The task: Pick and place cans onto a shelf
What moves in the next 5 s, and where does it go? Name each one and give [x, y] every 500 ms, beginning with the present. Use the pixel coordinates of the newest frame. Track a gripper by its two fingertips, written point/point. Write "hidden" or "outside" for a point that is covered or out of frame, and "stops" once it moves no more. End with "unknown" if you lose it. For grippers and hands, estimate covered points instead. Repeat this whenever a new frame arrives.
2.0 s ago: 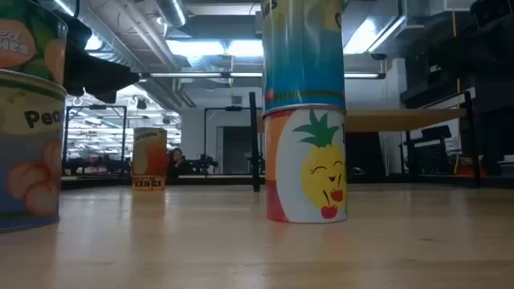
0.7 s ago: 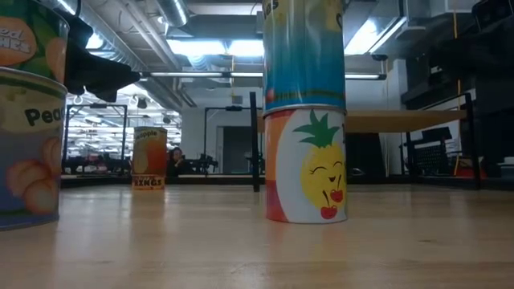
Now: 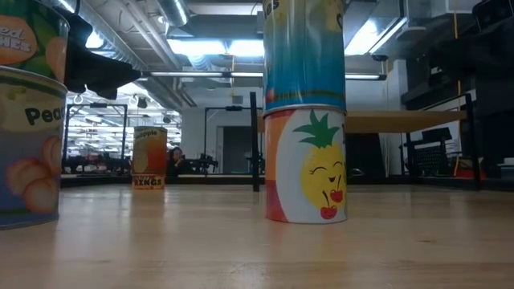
robot's left gripper: [141, 71]/[133, 66] [141, 69]/[134, 64] [141, 70]/[134, 64] [147, 75]/[140, 65] [149, 62]/[146, 52] [162, 63]/[163, 55] [164, 93]/[168, 90] [157, 119]/[158, 120] [154, 126]/[156, 128] [151, 131]/[152, 132] [151, 131]/[151, 131]

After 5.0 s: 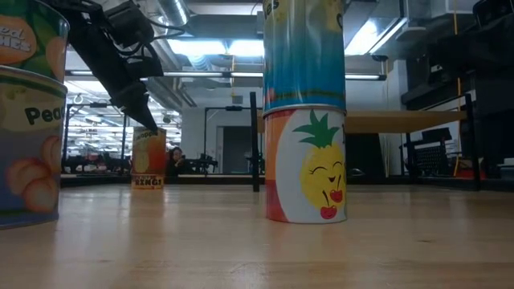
orange pineapple can: [149, 150] [149, 150] [149, 150] [162, 122] [175, 94] [202, 54] [251, 43] hidden hidden hidden hidden
robot's left gripper: [151, 131]/[151, 131] [151, 131]/[151, 131] [151, 131]/[151, 131] [162, 118]/[162, 118] [181, 65]/[181, 65] [205, 24]/[205, 24] [253, 14]/[253, 14] [281, 36]/[281, 36] [280, 61]/[280, 61] [282, 74]/[282, 74] [283, 78]/[283, 78]
robot's right gripper: [437, 46]/[426, 51] [437, 44]/[426, 52] [429, 42]/[405, 65] [425, 20]/[403, 46] [416, 27]/[400, 49] [405, 33]/[397, 53] [394, 51]/[392, 68] [392, 54]/[391, 70] [392, 58]/[391, 73] stops

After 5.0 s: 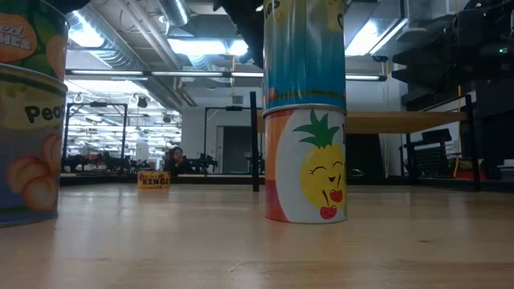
robot's left gripper: [283, 78]/[283, 78] [283, 80]/[283, 80] [282, 80]/[285, 79] [283, 79]/[288, 78] [284, 57]/[289, 55] [265, 16]/[268, 13] [227, 51]/[229, 48] [204, 69]/[205, 66] [203, 73]/[203, 69] stops
robot's right gripper: [392, 61]/[391, 75] [392, 61]/[391, 75] [392, 61]/[391, 75] [392, 61]/[391, 75] [392, 60]/[391, 75] [400, 49]/[390, 66] [415, 26]/[395, 46] outside/[372, 9] outside outside outside

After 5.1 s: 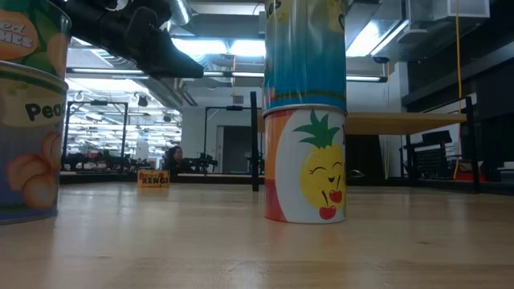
blue cherries can: [304, 49] [304, 49] [305, 49] [306, 50] [306, 51] [307, 53] [304, 41] [301, 20] [298, 2] [304, 5] [321, 21]
robot's right gripper: outside outside outside/[310, 8] outside/[322, 4] outside/[329, 1] outside outside outside outside outside outside

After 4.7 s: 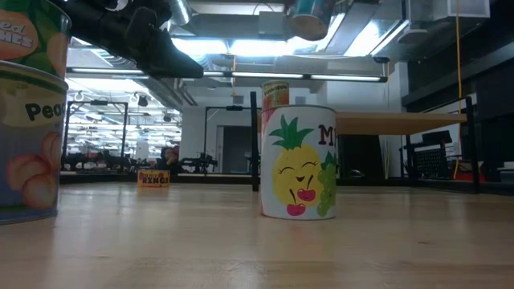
blue cherries can: [314, 8] [328, 32] [314, 75] [314, 95] [311, 100] stops
robot's right gripper: outside [328, 3]/[328, 3] [310, 50]/[310, 50] [308, 75]/[308, 75] [305, 82]/[305, 82] [305, 83]/[305, 84] [305, 83]/[305, 84] [305, 82]/[305, 85] [305, 60]/[305, 64] [303, 10]/[301, 18] outside

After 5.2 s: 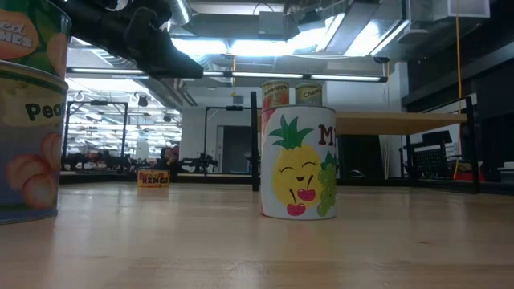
white mixed fruit can: [299, 162] [299, 162] [299, 162] [299, 162] [299, 162] [299, 162] [299, 162] [300, 161] [302, 161] [304, 160] [297, 104]
robot's right gripper: outside outside outside/[343, 8] [351, 12]/[322, 26] [341, 53]/[313, 61] [341, 94]/[313, 98] [345, 107]/[315, 109] [345, 117]/[325, 117] [332, 120]/[326, 120] [329, 118]/[327, 118] [321, 60]/[320, 61]

